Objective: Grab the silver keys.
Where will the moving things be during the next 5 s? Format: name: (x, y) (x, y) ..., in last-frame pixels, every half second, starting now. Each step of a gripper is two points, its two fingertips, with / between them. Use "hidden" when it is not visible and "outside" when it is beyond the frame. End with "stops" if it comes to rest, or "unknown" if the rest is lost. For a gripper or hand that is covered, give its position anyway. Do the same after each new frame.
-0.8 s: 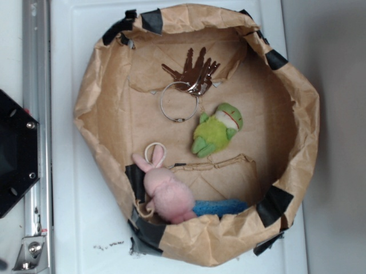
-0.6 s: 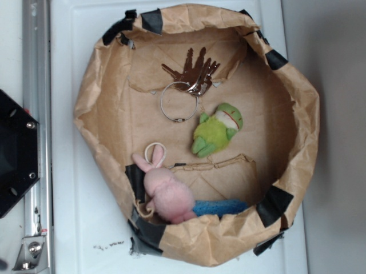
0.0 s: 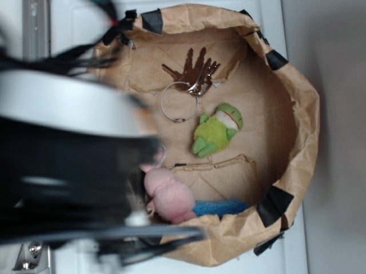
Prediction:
green plush frog: (218, 130) (218, 130) (218, 130) (218, 130) (218, 130) (218, 130) (218, 129) (219, 128) (225, 129) (238, 129) (243, 128)
robot's right gripper: (110, 119)/(133, 200) (191, 87)/(239, 131) (158, 83)/(211, 110) (152, 86)/(203, 114) (153, 90)/(201, 118) (149, 96)/(191, 121) (150, 90)/(192, 113) (152, 89)/(194, 113) (157, 96)/(198, 119) (170, 108)/(211, 131) (177, 106)/(218, 129)

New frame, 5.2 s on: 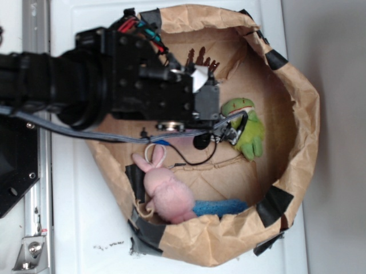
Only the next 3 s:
silver keys on ring: (190, 82) (192, 79) (194, 78) (191, 81) (179, 91) (180, 93) (189, 101)
robot's right gripper: (180, 107)/(216, 125) (190, 109)/(206, 117) (188, 108)/(199, 113) (192, 76)/(207, 81) (175, 65)/(192, 74) (189, 74)/(206, 83) (180, 82)/(196, 93)

